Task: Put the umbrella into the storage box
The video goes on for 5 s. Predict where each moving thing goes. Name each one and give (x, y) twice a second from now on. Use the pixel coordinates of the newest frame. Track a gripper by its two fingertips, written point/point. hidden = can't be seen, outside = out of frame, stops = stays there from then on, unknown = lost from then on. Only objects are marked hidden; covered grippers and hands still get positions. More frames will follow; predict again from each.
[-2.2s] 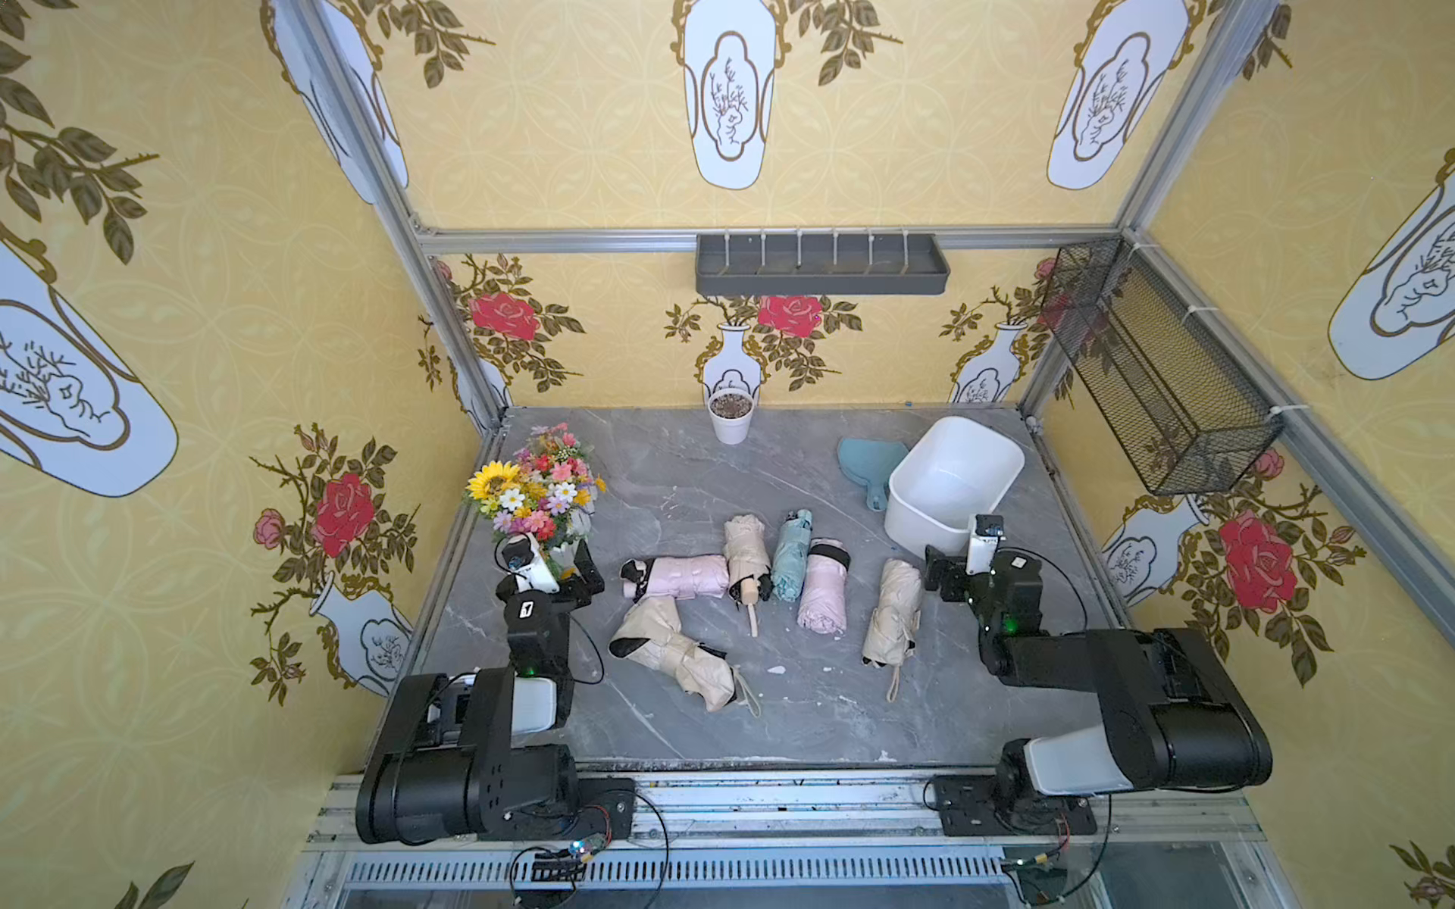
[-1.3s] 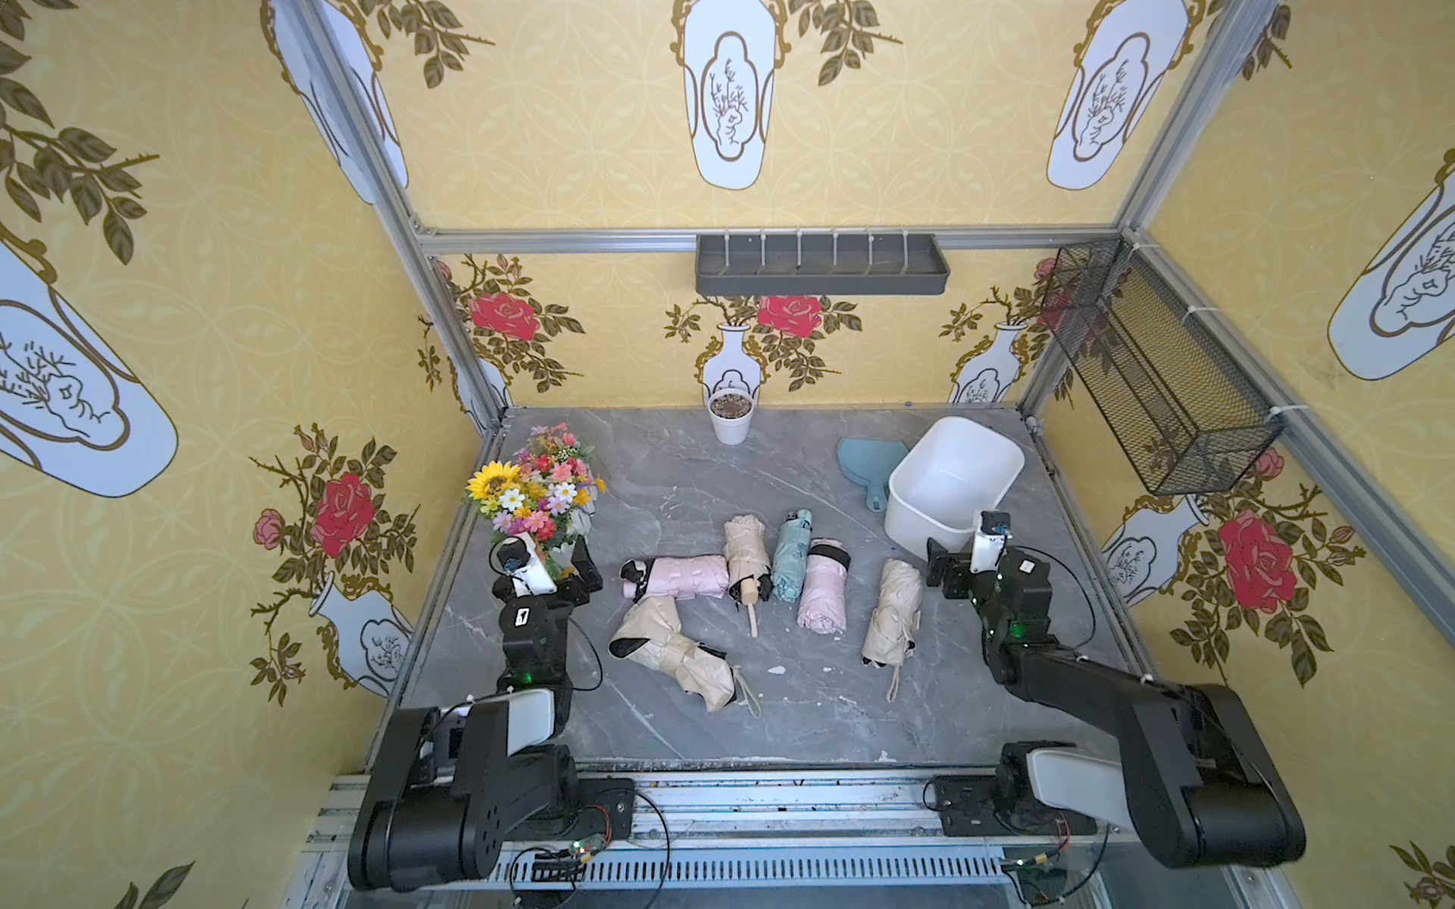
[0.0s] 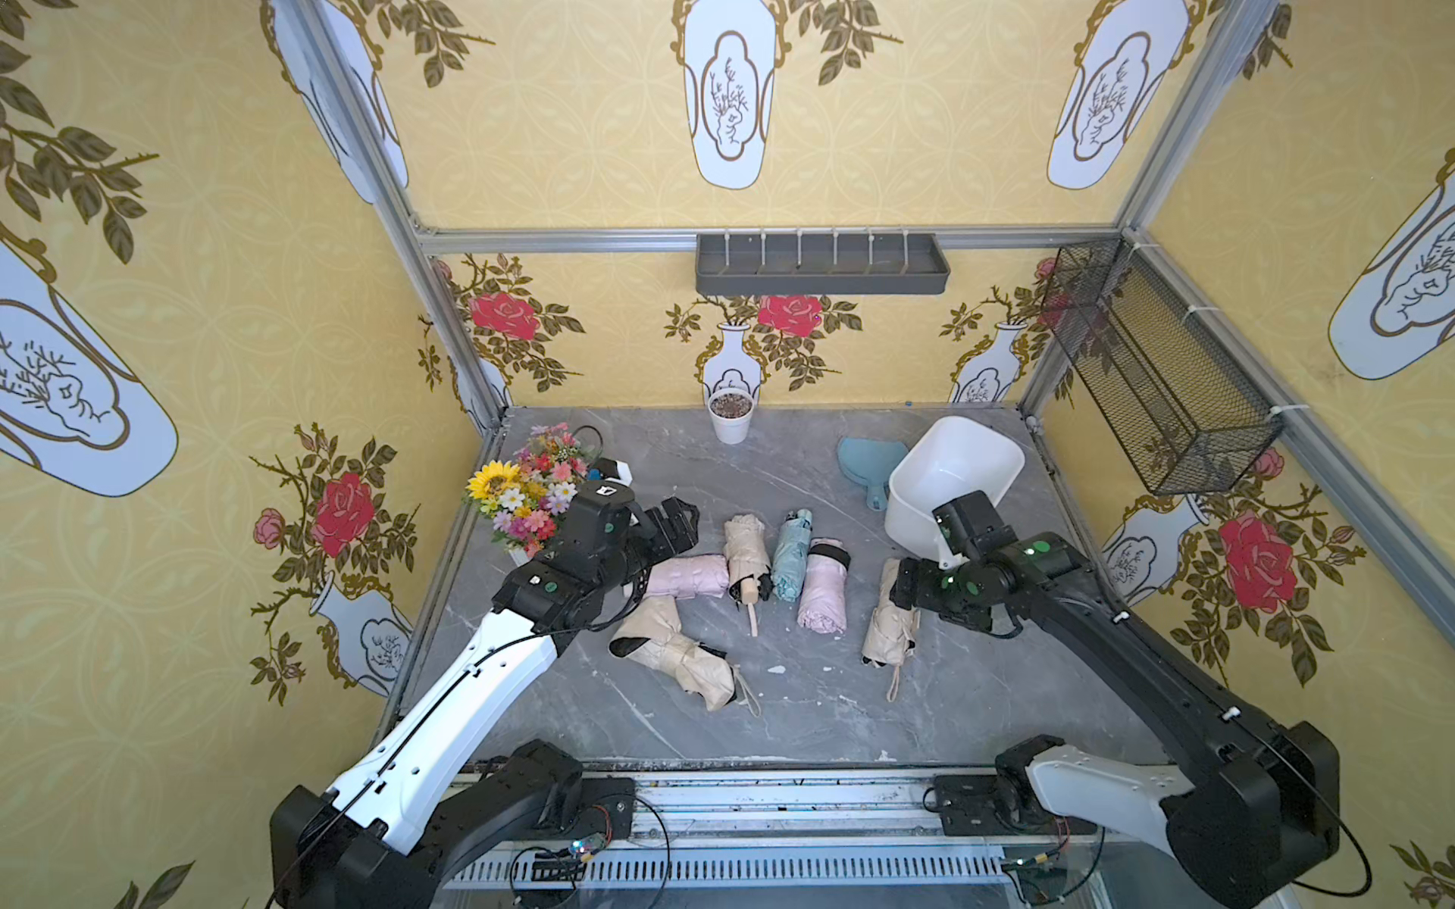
beige rolled umbrella: (894, 616) (894, 616) (894, 616) (894, 616) (895, 597) (923, 536) (950, 479) (945, 491) (937, 516) (926, 537) (912, 532)
white plastic storage box: (953, 489) (953, 489) (953, 488) (953, 486) (953, 486) (953, 486) (953, 486) (947, 494) (939, 504) (937, 528) (937, 529)
robot's left gripper: (647, 529)/(696, 513) (683, 536)/(733, 525) (714, 536)/(765, 527) (726, 532)/(777, 523) (737, 527)/(789, 519) (741, 531)/(793, 527) (747, 540)/(799, 537) stops
robot's right gripper: (893, 596)/(944, 610) (896, 597)/(936, 612) (887, 596)/(927, 610) (882, 604)/(911, 614) (895, 600)/(908, 605) (932, 496)/(946, 502) (966, 456)/(979, 462) (939, 462)/(951, 467) (933, 501)/(945, 505) (923, 522)/(936, 525) (900, 511)/(933, 522)

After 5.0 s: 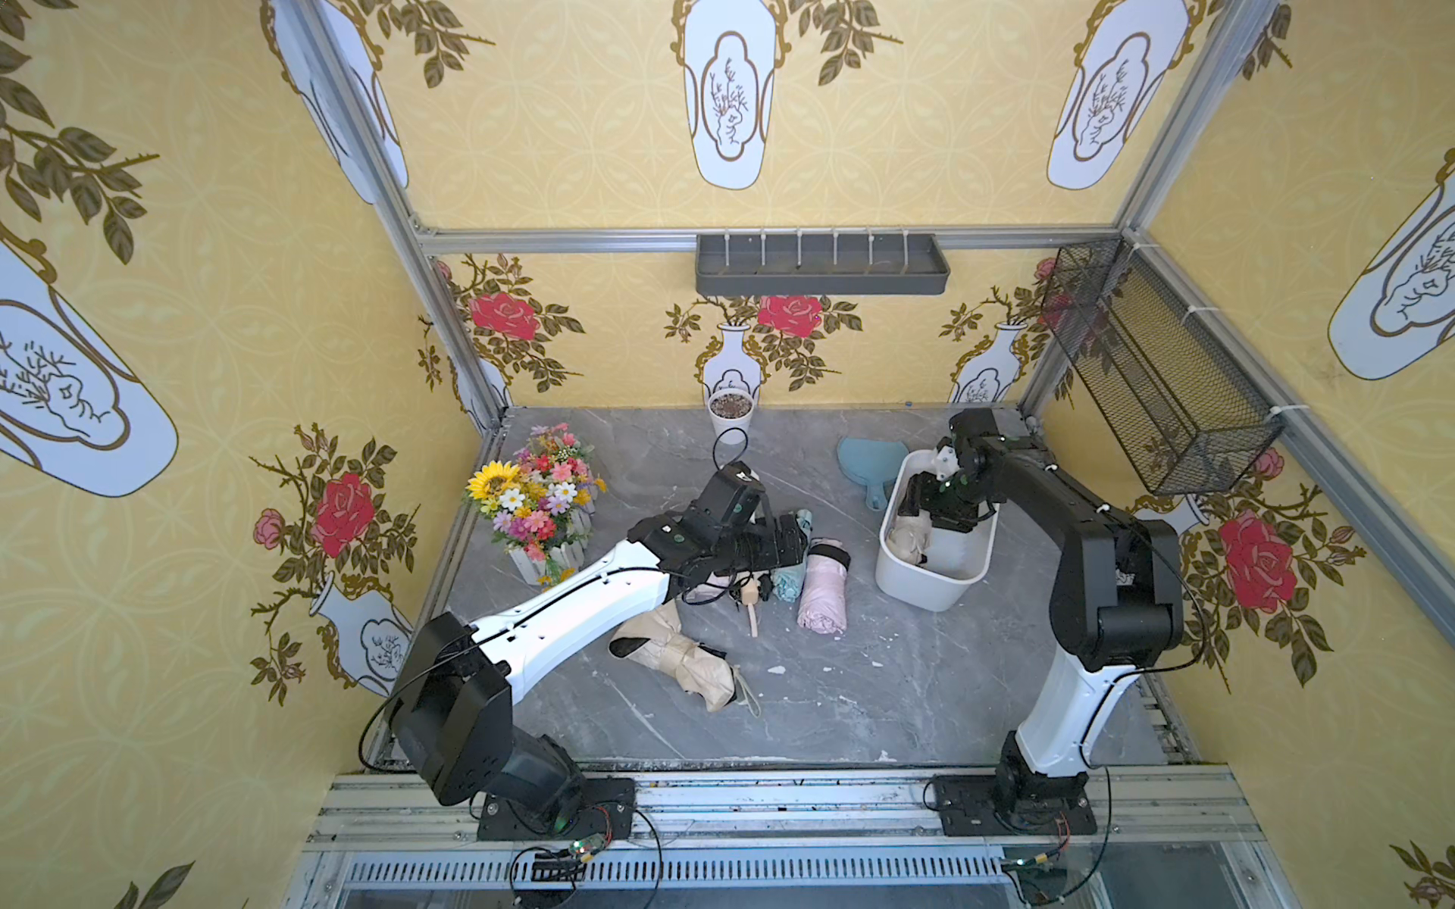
pink umbrella with black band: (825, 589) (825, 589) (825, 589) (827, 588) (829, 580) (826, 563) (901, 492) (932, 500) (942, 528) (943, 545) (943, 545)
robot's left gripper: (753, 546)/(804, 542) (796, 572)/(837, 570) (807, 580)/(845, 578) (806, 584)/(843, 584) (818, 585)/(832, 585) (804, 567)/(818, 567) (885, 491)/(898, 490) (931, 502)/(942, 502) (930, 505)/(959, 505) (882, 486)/(915, 484) (758, 540)/(792, 535)
robot's right gripper: (900, 511)/(934, 522) (936, 516)/(976, 532) (935, 519)/(978, 538) (933, 523)/(976, 543) (934, 525)/(977, 545) (955, 523)/(994, 549) (979, 537)/(1016, 568) (995, 536)/(1025, 572) (994, 532)/(1021, 569) (965, 527)/(996, 556) (850, 542)/(889, 551)

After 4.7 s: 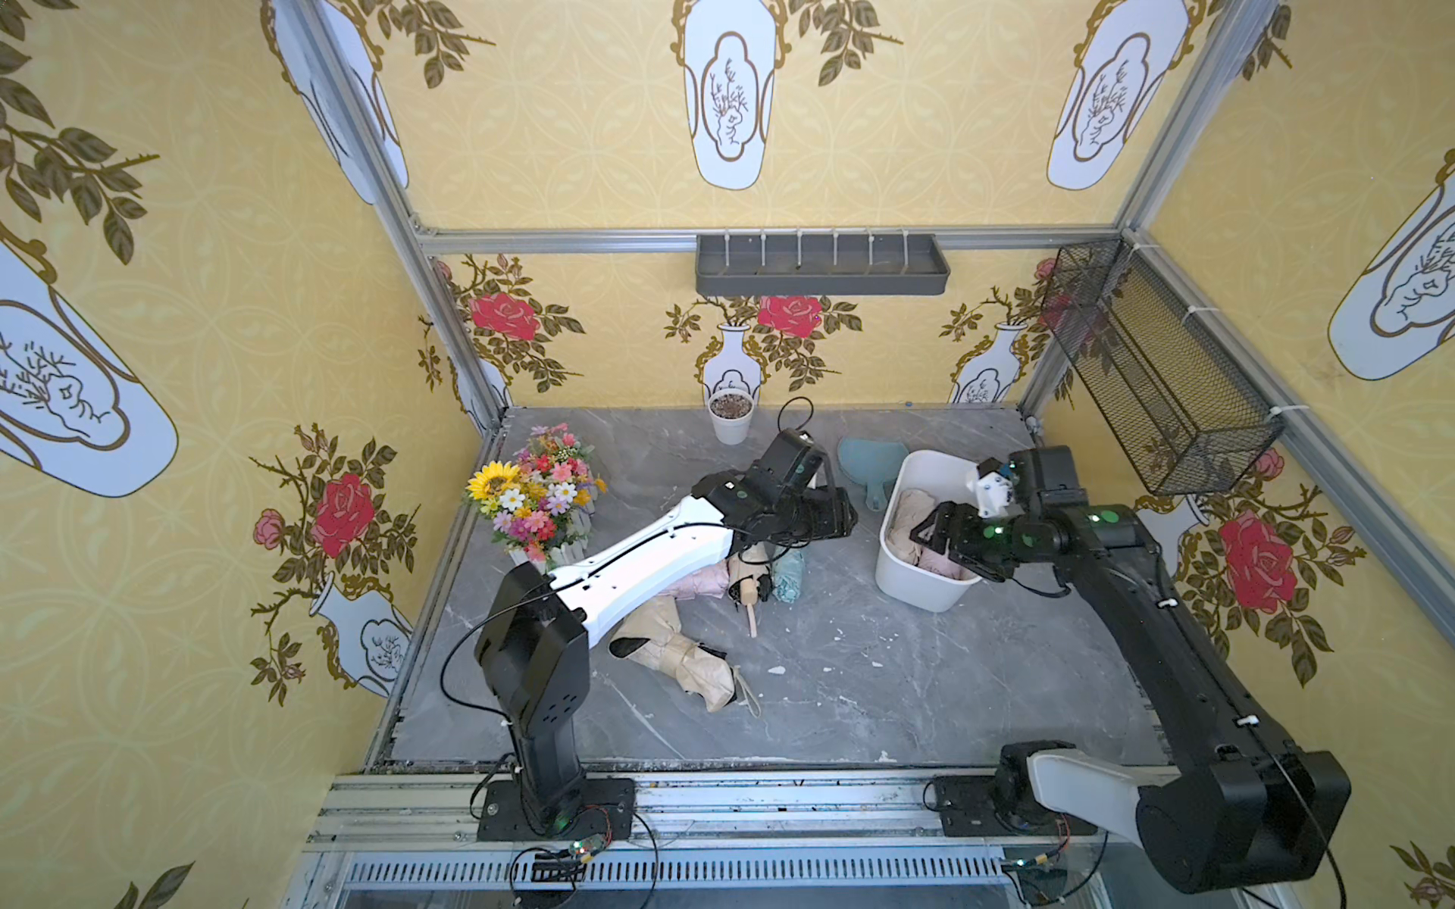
light blue folded umbrella: (791, 554) (791, 554) (791, 554) (793, 548) (819, 524) (894, 512) (925, 520) (933, 528) stops
robot's left gripper: (817, 520)/(852, 518) (720, 551)/(754, 544) (683, 568)/(718, 558) (686, 563)/(724, 553) (697, 556)/(734, 546) (713, 541)/(749, 533) (717, 544)/(753, 537) (727, 542)/(761, 534) (733, 541)/(766, 534) (727, 550)/(760, 544) (736, 547)/(755, 543)
robot's right gripper: (910, 535)/(946, 553) (810, 529)/(851, 537) (778, 543)/(817, 551) (786, 550)/(805, 554) (798, 525)/(816, 529) (914, 497)/(931, 507) (907, 511)/(928, 520) (905, 502)/(941, 517) (927, 538)/(967, 555) (926, 537)/(966, 556) (934, 547)/(974, 568)

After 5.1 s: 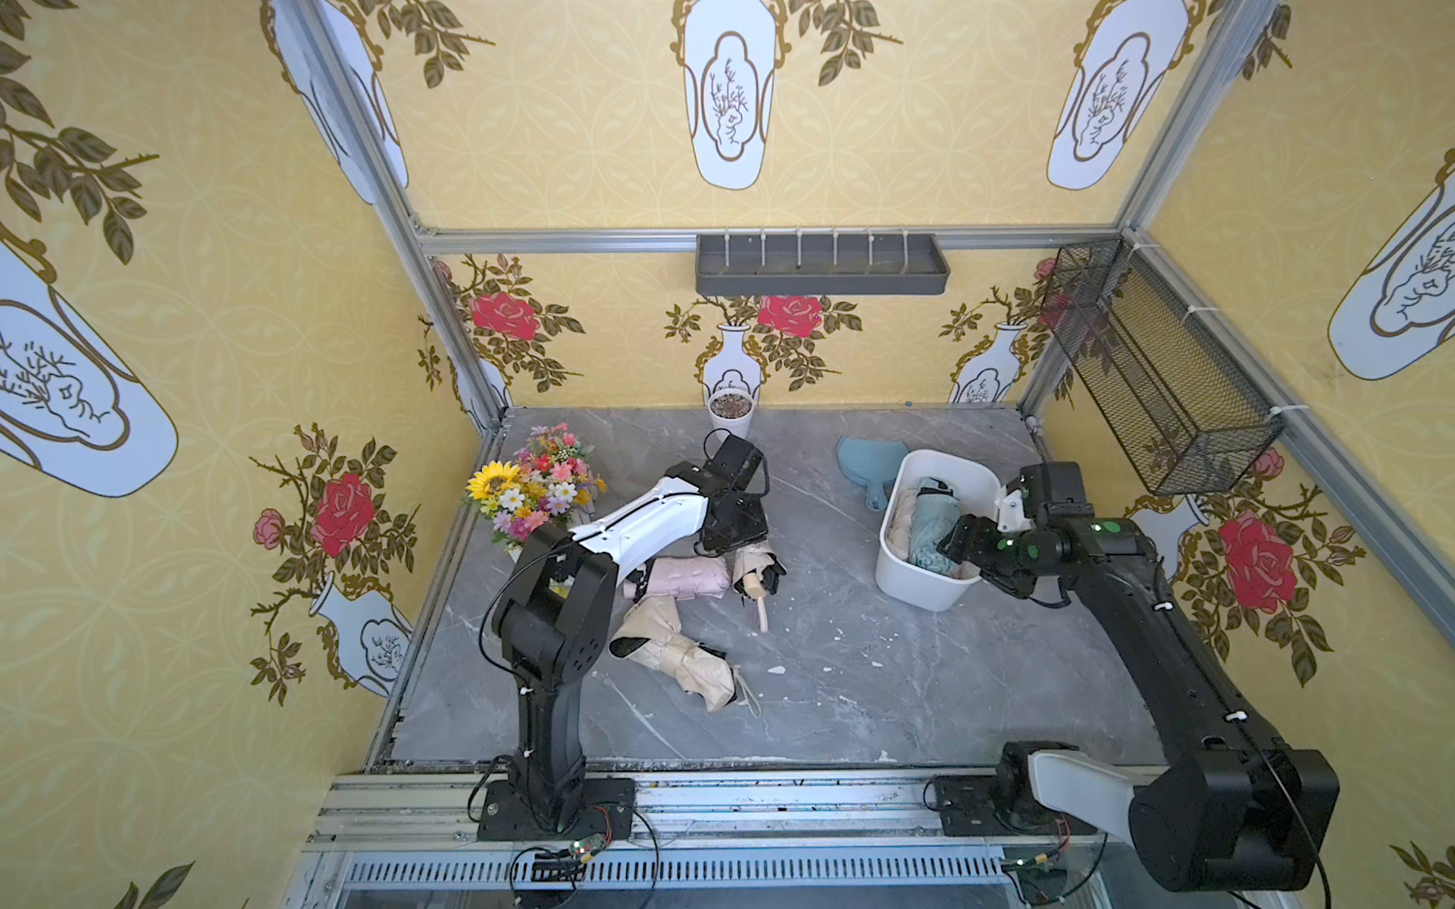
beige umbrella with black trim and handle: (753, 557) (834, 523) (887, 502) (914, 495) stops
robot's left gripper: (741, 539)/(761, 535) (812, 500)/(834, 497) (887, 485)/(907, 485) (907, 473)/(925, 476) (901, 459)/(937, 466) (864, 468)/(904, 472) (829, 505)/(868, 508) (834, 513)/(870, 516) (844, 520)/(876, 521) (865, 524)/(892, 524) (868, 529)/(893, 529)
robot's right gripper: (941, 547)/(981, 570) (972, 552)/(1007, 583) (978, 548)/(1010, 581) (978, 538)/(1009, 571) (975, 538)/(1006, 570) (967, 510)/(989, 531) (949, 508)/(973, 525) (935, 512)/(960, 528) (945, 516)/(969, 534) (929, 519)/(956, 537) (929, 526)/(940, 533)

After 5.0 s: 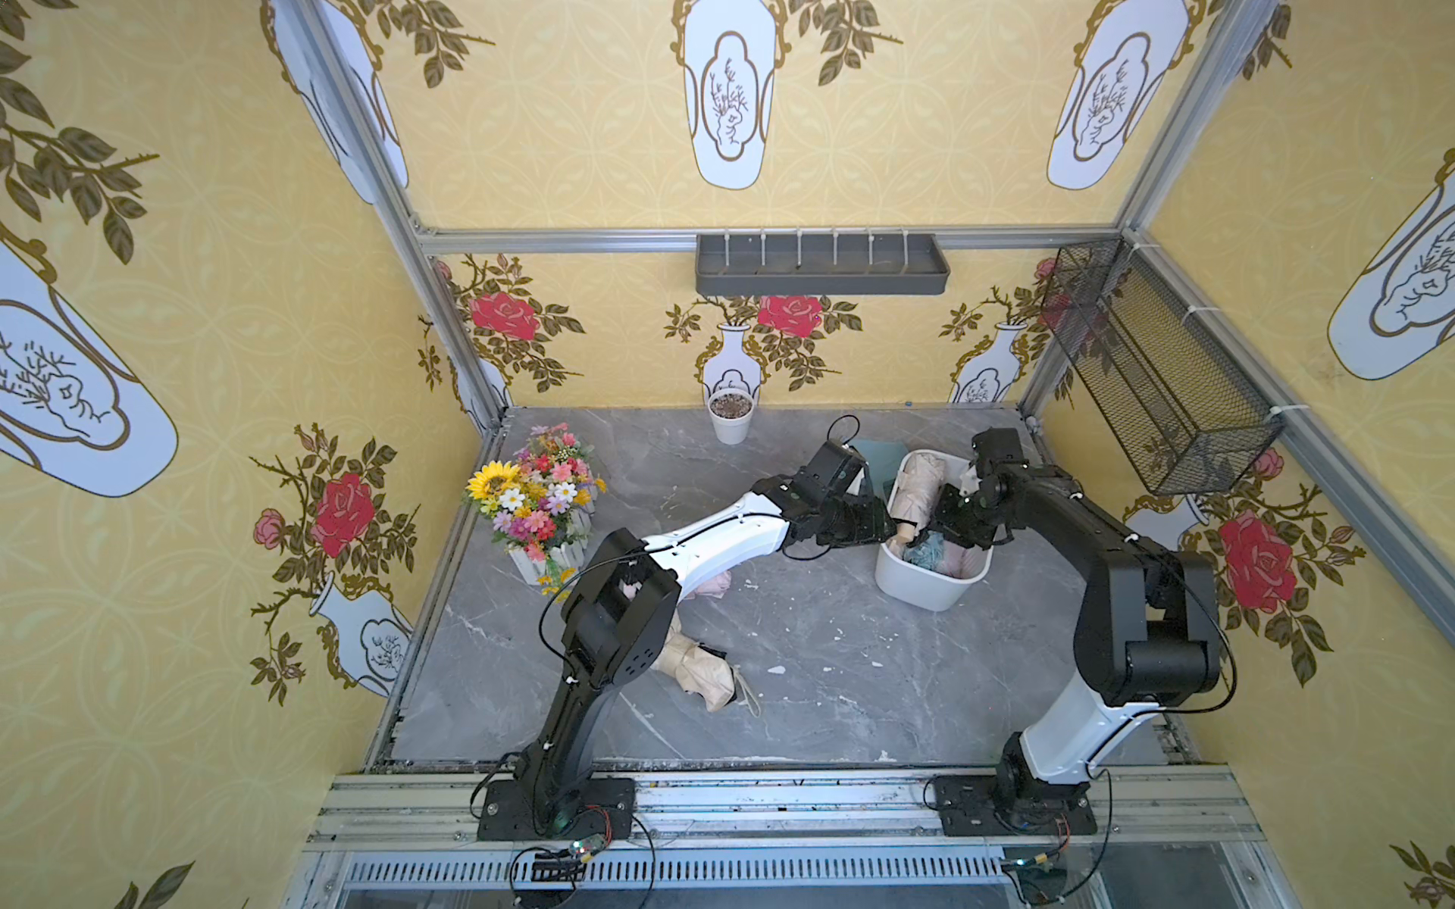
large loosely folded beige umbrella: (675, 652) (675, 652) (675, 652) (675, 652) (675, 652) (675, 652) (680, 652) (675, 657) (707, 609) (758, 598) (819, 548)
robot's left gripper: (868, 529)/(893, 529) (866, 532)/(892, 531) (838, 523)/(868, 521) (749, 551)/(779, 540) (663, 633)/(694, 608) (656, 667)/(690, 637) (668, 670)/(691, 649) (673, 661)/(683, 653) (708, 604)/(710, 602) (760, 597)/(762, 596) (815, 531)/(817, 531)
robot's right gripper: (929, 526)/(940, 533) (955, 509)/(966, 515) (947, 506)/(986, 524) (935, 521)/(969, 538) (896, 534)/(933, 545) (894, 535)/(933, 546) (894, 533)/(932, 544) (897, 533)/(935, 545) (907, 530)/(943, 545) (903, 538)/(939, 552) (939, 528)/(975, 548)

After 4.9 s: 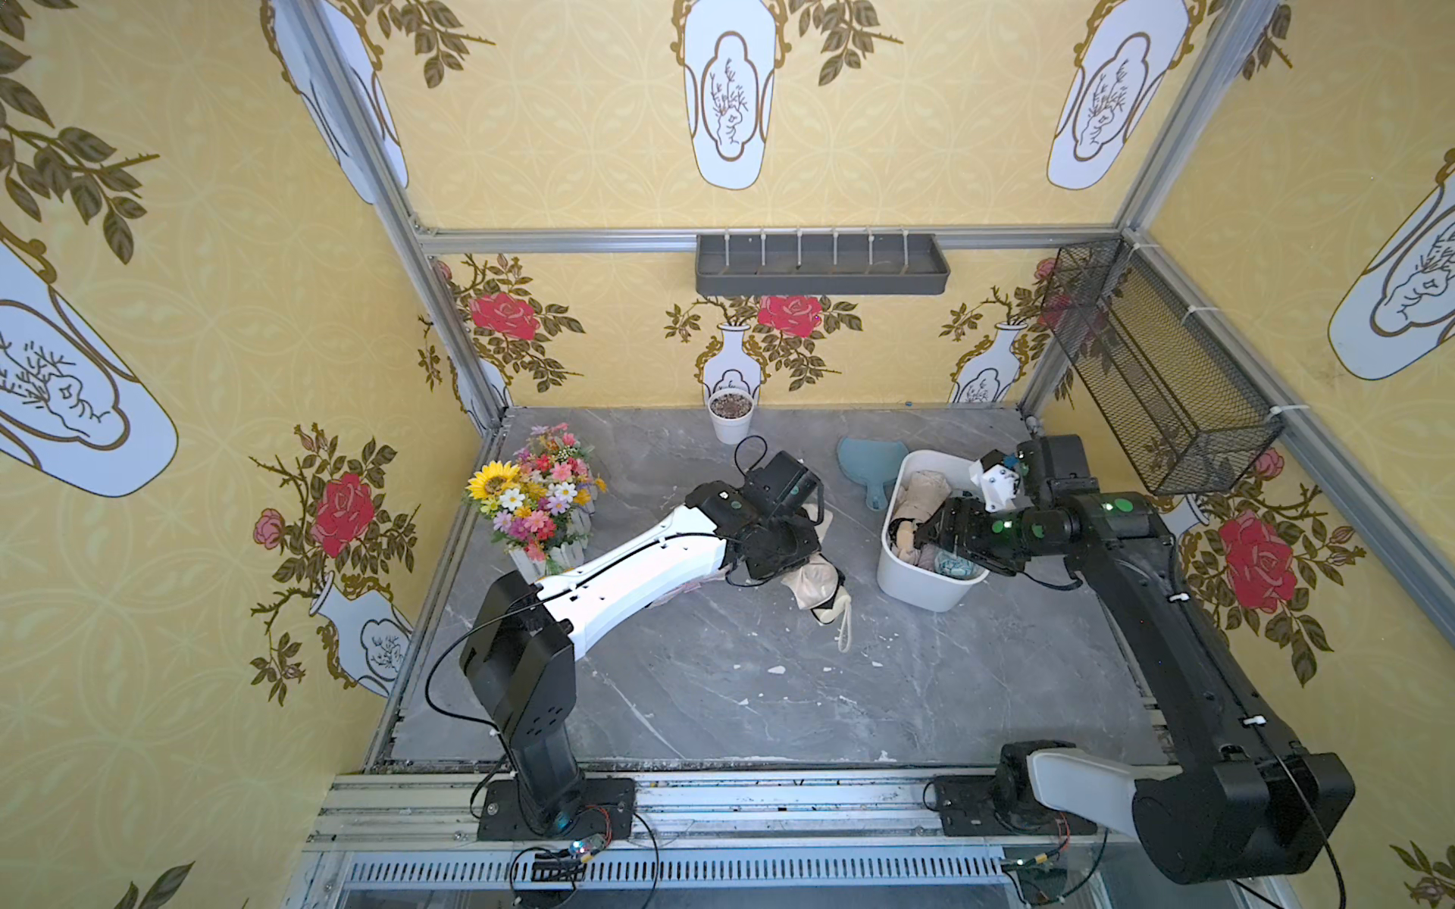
large loosely folded beige umbrella: (800, 561) (871, 511) (932, 470) (933, 486) (936, 500) stops
robot's left gripper: (802, 552)/(804, 551) (868, 492)/(871, 493) (921, 469)/(923, 470) (914, 483)/(916, 484) (925, 495)/(927, 496) (910, 487)/(920, 490) (888, 456)/(920, 465) (791, 510)/(832, 517) (704, 540)/(751, 555) (668, 547)/(710, 573) (658, 560)/(694, 586)
robot's right gripper: (921, 532)/(958, 548) (970, 528)/(1000, 557) (975, 522)/(1002, 554) (979, 523)/(1006, 555) (993, 520)/(1019, 552) (992, 523)/(1017, 556) (983, 519)/(1008, 550) (926, 518)/(958, 539) (894, 516)/(927, 533) stops

